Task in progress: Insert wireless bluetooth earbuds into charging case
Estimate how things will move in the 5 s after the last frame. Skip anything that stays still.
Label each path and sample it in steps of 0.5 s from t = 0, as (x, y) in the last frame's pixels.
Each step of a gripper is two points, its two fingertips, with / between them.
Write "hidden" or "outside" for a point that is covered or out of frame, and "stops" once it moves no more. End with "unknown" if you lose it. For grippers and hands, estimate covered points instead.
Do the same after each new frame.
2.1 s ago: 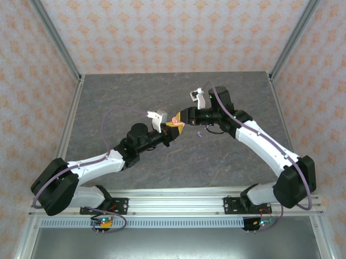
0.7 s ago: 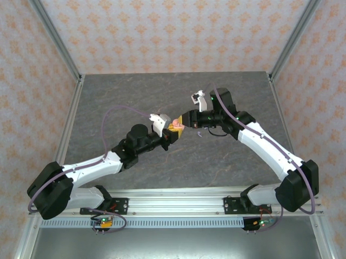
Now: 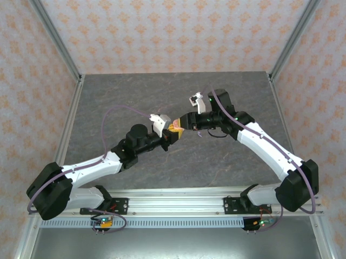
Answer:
right gripper: (177, 121)/(178, 125) (177, 121)/(178, 125) (182, 120)/(183, 125) (181, 122)/(183, 127) (181, 123)/(182, 128) (180, 125)/(182, 129) (179, 125)/(181, 130) (183, 124)/(185, 129) (187, 124)/(188, 128) (186, 124)/(187, 129) (181, 126)/(183, 132)

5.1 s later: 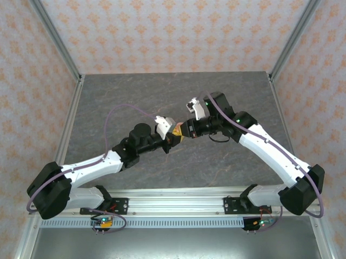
pink charging case: (181, 127) (179, 125) (177, 122) (173, 120) (168, 119) (165, 122) stops
pink earbud: hidden hidden hidden (176, 121) (170, 120) (168, 124) stops
pink earbud: hidden hidden hidden (173, 139) (173, 139) hidden hidden hidden hidden hidden (188, 137)
left gripper: (176, 128)/(185, 133) (173, 126)/(184, 130) (171, 123)/(182, 127) (167, 121)/(178, 125) (161, 120)/(172, 124) (158, 123)/(170, 127) stops
right gripper: (180, 127)/(182, 132) (185, 123)/(187, 129) (191, 120)/(192, 125) (189, 122)/(190, 127) (177, 133)/(177, 139) (170, 135)/(172, 140) (169, 136)/(172, 140) (175, 135)/(177, 139) (181, 136)/(184, 139) (183, 134)/(186, 137) (183, 131)/(188, 132)

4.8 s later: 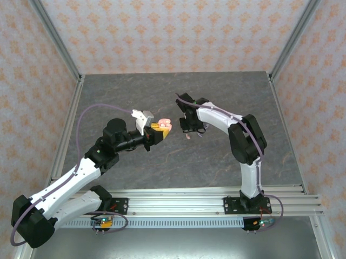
right gripper: (183, 130)/(188, 132) (182, 132)/(187, 133) (181, 133)/(185, 134) (178, 139)/(183, 138) (183, 138)/(188, 139) (185, 139)/(190, 140) (184, 137)/(189, 138) (185, 134)/(189, 135) (184, 133)/(189, 134) (184, 133)/(189, 134) (181, 133)/(186, 134)

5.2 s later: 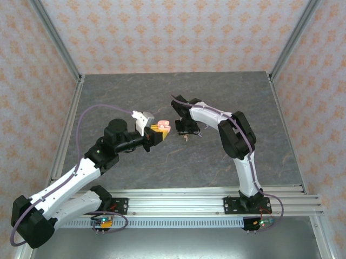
pink charging case: (164, 126) (164, 125) (164, 125) (164, 125) (163, 126) (163, 126) (165, 128) (167, 130) (169, 132) (171, 126) (172, 126)
pink earbud: (167, 127) (167, 127) (167, 127) (167, 127) (167, 127) (167, 127) (168, 129) (169, 131) (171, 132) (174, 127) (175, 126)
pink earbud: (186, 138) (185, 138) (185, 138) (187, 139) (188, 139) (189, 140) (186, 132) (183, 124) (180, 116) (174, 119) (173, 119)
left gripper: (157, 126)/(169, 130) (157, 126)/(169, 130) (157, 126)/(169, 130) (157, 126)/(168, 130) (157, 126)/(168, 130) (157, 126)/(168, 130) (159, 128)/(170, 132) (161, 130)/(171, 133) (163, 132)/(174, 135) (165, 127)/(176, 129) (166, 127)/(177, 129)
right gripper: (180, 133)/(185, 134) (180, 135)/(185, 135) (180, 137)/(185, 137) (182, 137)/(186, 137) (184, 137)/(188, 138) (186, 138)/(189, 138) (184, 128)/(186, 130) (181, 119)/(183, 122) (178, 112)/(179, 115) (171, 114)/(172, 118) (171, 114)/(172, 118)

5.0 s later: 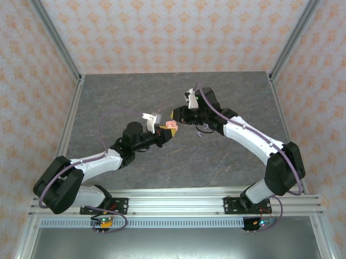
pink charging case: (172, 126) (171, 125) (170, 125) (171, 126) (172, 127) (174, 127) (174, 127) (174, 127) (174, 128) (175, 130) (177, 135)
pink earbud: (175, 126) (174, 126) (173, 125) (174, 127) (175, 128) (176, 128) hidden hidden hidden (177, 131) (179, 137)
pink earbud: (173, 119) (172, 121) (170, 123) (171, 125) (171, 127) (172, 127) (172, 128) (172, 128) (173, 129) (173, 131) (175, 137)
left gripper: (166, 127)/(177, 129) (165, 126)/(176, 128) (165, 126)/(175, 128) (166, 127)/(177, 129) (167, 127)/(178, 131) (168, 127)/(178, 131) (168, 127)/(178, 131) (168, 128)/(179, 132) (169, 128)/(179, 133) (169, 130)/(180, 135) (171, 137)/(181, 141)
right gripper: (171, 114)/(172, 118) (170, 116)/(171, 119) (169, 117)/(170, 121) (170, 119)/(170, 123) (170, 120)/(170, 125) (174, 120)/(175, 125) (175, 123)/(176, 128) (174, 123)/(176, 128) (174, 122)/(175, 127) (174, 121)/(175, 126) (176, 115)/(177, 120)

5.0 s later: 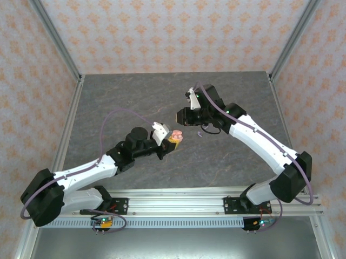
pink charging case: (177, 135) (178, 136) (177, 136) (175, 136) (174, 127) (178, 113) (184, 102) hidden hidden hidden hidden
left gripper: (171, 137)/(181, 141) (172, 137)/(182, 141) (171, 137)/(181, 141) (169, 135)/(179, 140) (170, 126)/(178, 130) (176, 110)/(181, 117) (183, 97)/(187, 105) (185, 93)/(188, 102) (186, 92)/(189, 101) (187, 91)/(188, 101) (177, 99)/(178, 110)
right gripper: (176, 115)/(177, 120) (174, 122)/(175, 127) (173, 125)/(175, 130) (174, 127)/(176, 131) (184, 124)/(185, 129) (203, 126)/(204, 130) (207, 129)/(208, 134) (207, 130)/(208, 135) (206, 130)/(207, 135) (205, 130)/(206, 135) (200, 124)/(205, 128)

